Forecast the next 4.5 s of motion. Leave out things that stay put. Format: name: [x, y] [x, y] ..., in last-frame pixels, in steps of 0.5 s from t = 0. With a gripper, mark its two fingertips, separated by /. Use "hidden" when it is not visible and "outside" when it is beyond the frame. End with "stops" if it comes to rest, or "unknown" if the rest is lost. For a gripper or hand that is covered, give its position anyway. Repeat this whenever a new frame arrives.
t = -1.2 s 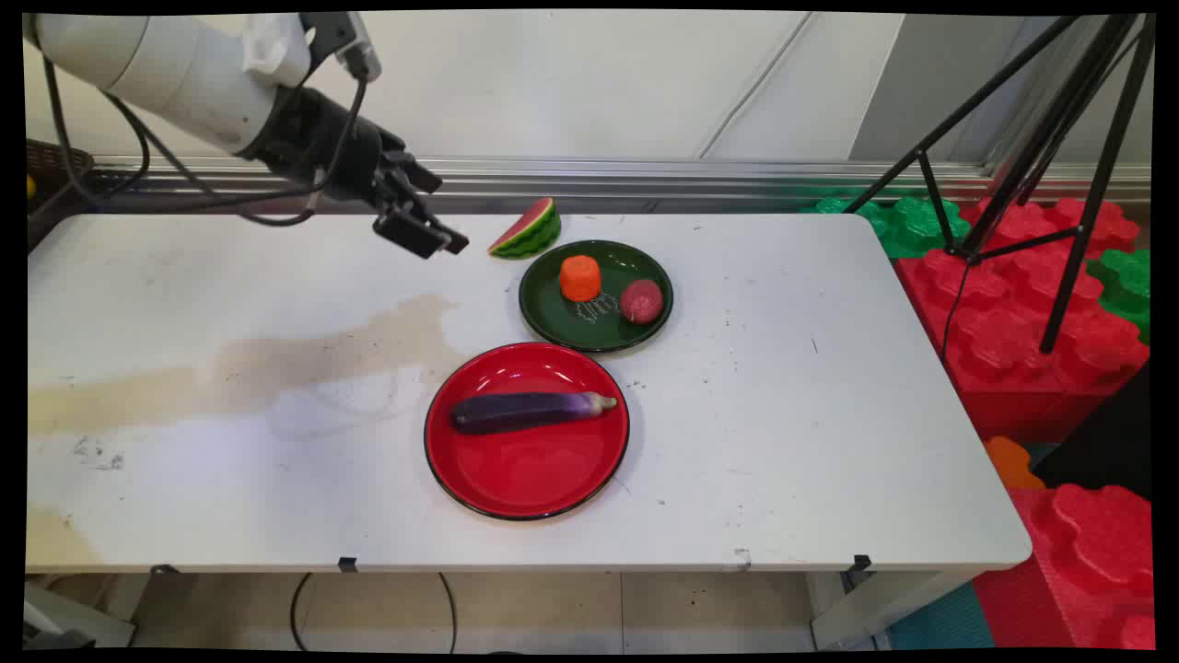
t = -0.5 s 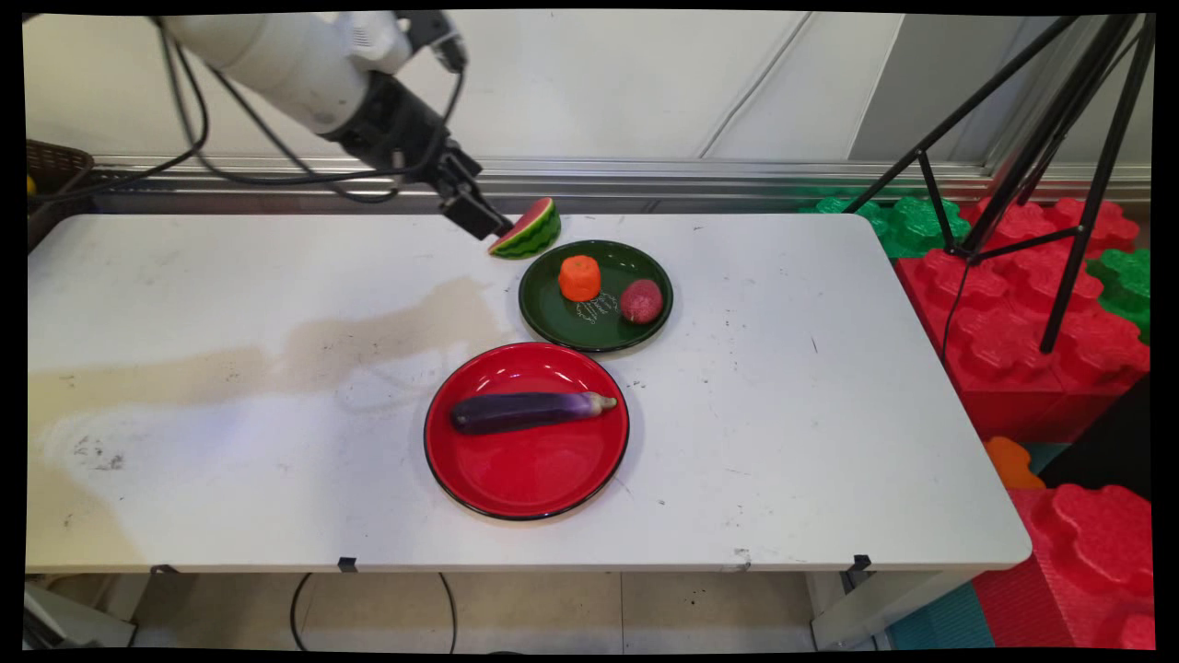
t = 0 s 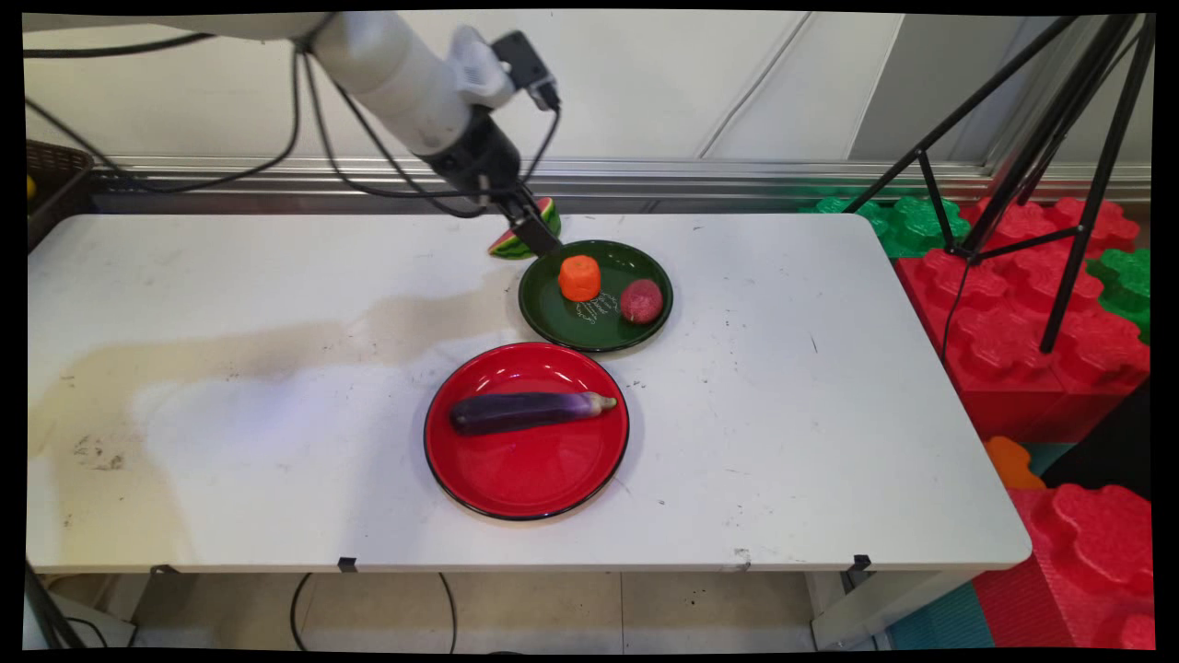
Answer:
orange carrot piece: [580, 278] [580, 278] [580, 278] [581, 278] [582, 278] [554, 264] [522, 247] [489, 234] [449, 259] [410, 284]
robot gripper: [553, 249]/[529, 195] [575, 264]/[557, 216] [580, 281]/[568, 237] [582, 286]/[573, 249] [584, 289]/[578, 260] [554, 275]/[549, 246] [520, 260]/[515, 228] [486, 247]/[480, 213] [447, 273]/[443, 238] [408, 298]/[406, 262]

